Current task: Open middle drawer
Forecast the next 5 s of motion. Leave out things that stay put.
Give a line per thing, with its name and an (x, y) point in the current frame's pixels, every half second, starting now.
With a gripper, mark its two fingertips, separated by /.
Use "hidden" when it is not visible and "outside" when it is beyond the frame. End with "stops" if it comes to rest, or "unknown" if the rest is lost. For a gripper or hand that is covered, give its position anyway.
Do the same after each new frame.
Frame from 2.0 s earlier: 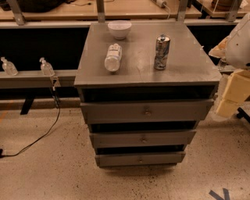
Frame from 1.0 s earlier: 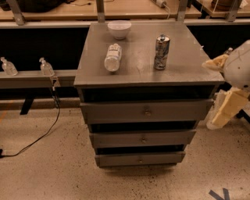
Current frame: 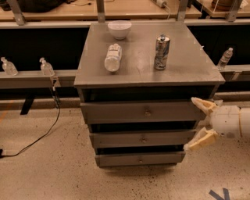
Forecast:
robot gripper with tan fingers: (192, 99)/(185, 148) (185, 102)/(182, 150) (181, 110)/(186, 157) (179, 124)/(185, 169) (177, 134)/(185, 174) (175, 132)/(180, 173) (170, 128)/(170, 170) (163, 126)/(162, 167) (158, 127)/(157, 165) (161, 126)/(156, 163) (161, 125)/(156, 163)

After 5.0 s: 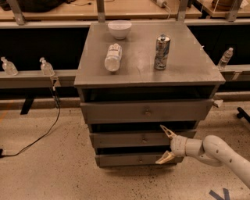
gray wooden drawer with round knob: (143, 136) (143, 136) (143, 136) (143, 136) (143, 136) (143, 136) (143, 136) (143, 136) (143, 139) (144, 142) (144, 145)
robot gripper with tan fingers: (161, 125)/(156, 163) (161, 125)/(158, 162) (163, 124)/(162, 161) (166, 122)/(166, 157) (168, 120)/(169, 152) (167, 123)/(168, 148) (167, 127)/(167, 148) (167, 130)/(167, 153) (168, 135)/(168, 158) (167, 140)/(169, 164) (168, 145)/(171, 170)

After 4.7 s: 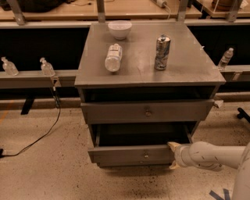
robot gripper with tan fingers: (168, 143)/(170, 168) (169, 147)/(171, 171) (171, 145)/(174, 176) (174, 139)/(177, 179) (174, 131)/(175, 169) (172, 128)/(171, 153) (170, 129)/(170, 138) (169, 132)/(169, 134) (165, 137)/(165, 139) (164, 142)/(164, 144) (165, 145)/(166, 147)

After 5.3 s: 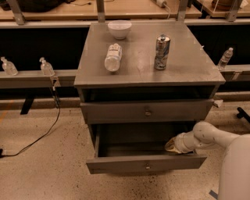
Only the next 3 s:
gray wooden drawer with round knob: (145, 150) (145, 151) (146, 153) (146, 155) stops
robot gripper with tan fingers: (165, 147)/(166, 149) (167, 151)/(167, 153) (168, 155)/(169, 157) (169, 157)/(170, 160) (171, 159)/(172, 161) (174, 159)/(175, 162) (180, 157)/(181, 160)

